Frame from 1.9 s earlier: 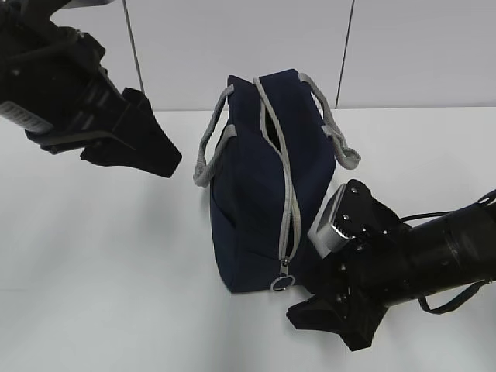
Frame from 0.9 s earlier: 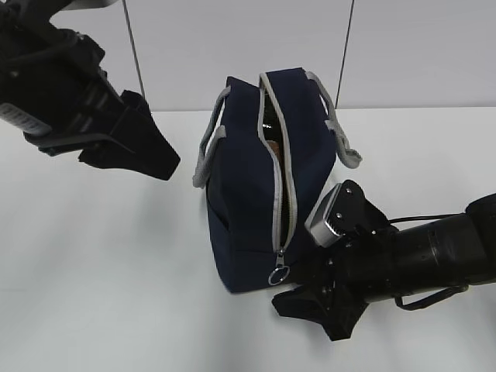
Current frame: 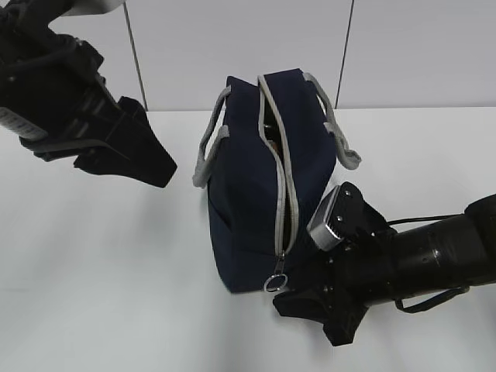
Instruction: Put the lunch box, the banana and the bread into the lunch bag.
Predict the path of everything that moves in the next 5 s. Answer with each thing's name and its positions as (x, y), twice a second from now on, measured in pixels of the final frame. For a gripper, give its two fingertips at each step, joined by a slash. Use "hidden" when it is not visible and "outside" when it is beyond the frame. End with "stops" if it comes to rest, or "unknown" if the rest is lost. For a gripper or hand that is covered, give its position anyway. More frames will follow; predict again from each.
robot's left gripper: (141, 163)/(170, 175) (141, 164)/(170, 176) (140, 165)/(169, 177) (140, 165)/(169, 177) (139, 165)/(169, 177) (138, 167)/(167, 180) (136, 168)/(165, 181) (135, 168)/(164, 182) stops
robot's right gripper: (273, 317)/(279, 293) (282, 318)/(291, 297) (272, 335)/(280, 310) (274, 327)/(283, 302) (271, 318)/(280, 294) (267, 308)/(279, 281) (265, 313)/(278, 285) (260, 304)/(273, 277) (271, 311)/(286, 286) (274, 337)/(287, 310) (271, 336)/(283, 308)

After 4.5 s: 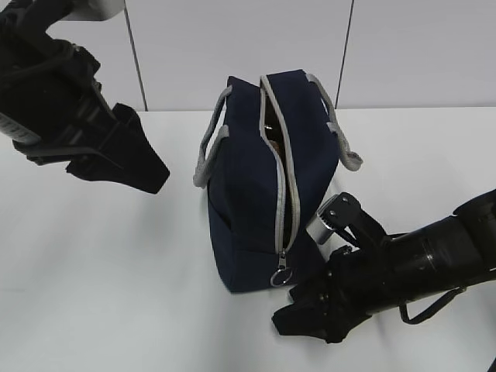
robot's right gripper: (274, 336)/(287, 309) (271, 336)/(283, 308) (270, 313)/(281, 283) (277, 321)/(289, 288) (279, 321)/(292, 289) (275, 337)/(287, 305) (265, 323)/(277, 292) (266, 318)/(278, 287) (267, 305)/(281, 277) (263, 295)/(275, 271) (269, 279)/(273, 271)

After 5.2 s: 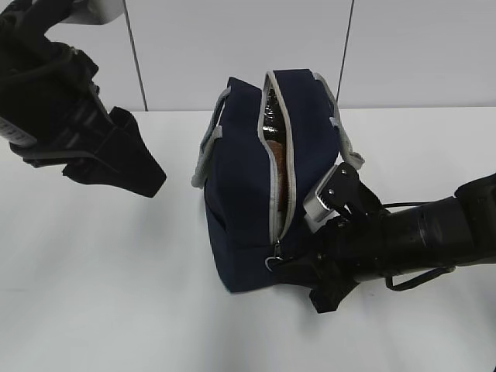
navy lunch bag with grey handles: (269, 177) (270, 177) (270, 177) (270, 176) (265, 172) (264, 167) stops
robot's left gripper: (131, 171)/(159, 185) (130, 172)/(159, 186) (130, 173)/(158, 187) (131, 173)/(160, 187) (141, 153)/(170, 166) (162, 135)/(191, 146) (207, 179)/(234, 186) (218, 201)/(242, 215) (224, 189)/(247, 209) (228, 174)/(251, 194) (239, 185)/(259, 203)
robot's right gripper: (270, 282)/(274, 274) (276, 287)/(276, 287) (292, 281)/(292, 281) (298, 242)/(298, 242) (276, 154)/(276, 154) (274, 108)/(274, 108) (273, 93)/(273, 93) (273, 98)/(273, 98) (273, 103)/(273, 103) (272, 105)/(272, 105) (271, 107)/(271, 107)

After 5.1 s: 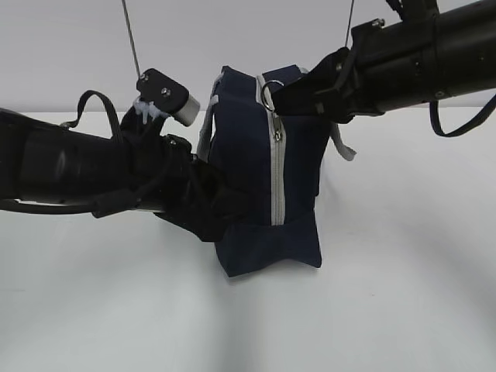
navy lunch bag with grey handles: (265, 167) (267, 168) (269, 171) (272, 176) (271, 184) (272, 190) (272, 193) (273, 194) stops
robot's left gripper: (240, 187)/(258, 202) (250, 196)/(250, 196) (255, 197)/(256, 197) (256, 209)/(256, 209) (257, 224)/(258, 225) (259, 232)/(259, 233) (258, 246)/(258, 247) (259, 237)/(269, 243) (203, 180)/(231, 154) (214, 163)/(230, 124) (252, 160)/(269, 122)
robot's right gripper: (271, 107)/(271, 107) (269, 107)/(269, 107) (268, 72)/(268, 72) (266, 87)/(266, 87) (264, 88)/(264, 88) (262, 66)/(262, 66) (258, 76)/(258, 76) (254, 71)/(254, 71) (264, 82)/(264, 82) (269, 88)/(269, 88) (269, 88)/(269, 88)

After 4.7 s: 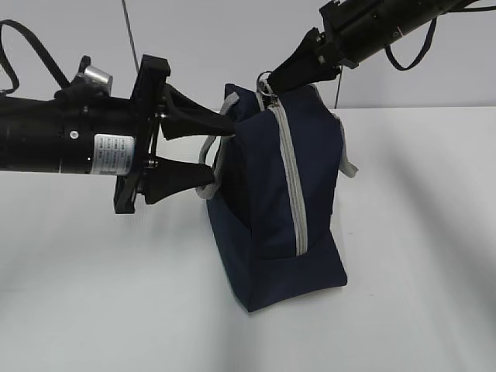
navy lunch bag with grey handles: (276, 196) (277, 196) (277, 196) (279, 196) (281, 197) (286, 202) (287, 207) (286, 208) stops
robot's left gripper: (223, 171)/(237, 133) (245, 173)/(264, 141) (260, 176)/(279, 145) (270, 167)/(271, 166) (273, 187)/(273, 187) (275, 210)/(275, 210) (268, 219)/(269, 219) (235, 219)/(267, 188) (188, 122)/(208, 84) (224, 114)/(243, 83) (246, 125)/(254, 114)
robot's right gripper: (269, 88)/(269, 88) (269, 88)/(269, 88) (269, 88)/(269, 88) (267, 87)/(267, 87) (265, 75)/(265, 75) (260, 63)/(260, 63) (256, 79)/(256, 79) (258, 76)/(258, 76) (260, 78)/(260, 78) (262, 85)/(262, 85) (267, 88)/(267, 88)

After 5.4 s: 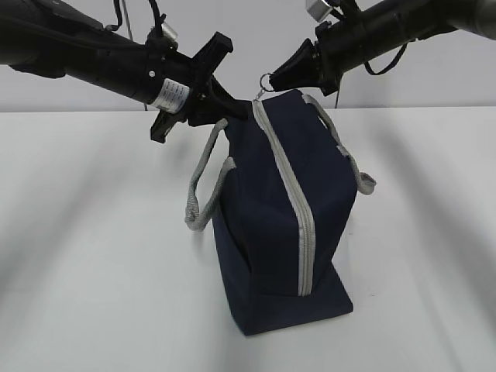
robot's left gripper: (249, 118)/(249, 118) (255, 121)/(255, 121) (258, 127)/(259, 127) (256, 128)/(256, 128) (255, 123)/(256, 123) (255, 115)/(255, 115) (254, 110)/(255, 110) (245, 112)/(251, 107) (193, 104)/(219, 88) (124, 133)/(157, 124) (52, 178)/(90, 175)
robot's right gripper: (269, 87)/(269, 87) (257, 101)/(257, 101) (254, 95)/(254, 95) (256, 92)/(256, 92) (255, 92)/(255, 92) (258, 102)/(258, 102) (271, 125)/(271, 125) (264, 113)/(265, 111) (269, 65)/(280, 66) (315, 51)/(336, 58) (354, 106)/(381, 110)

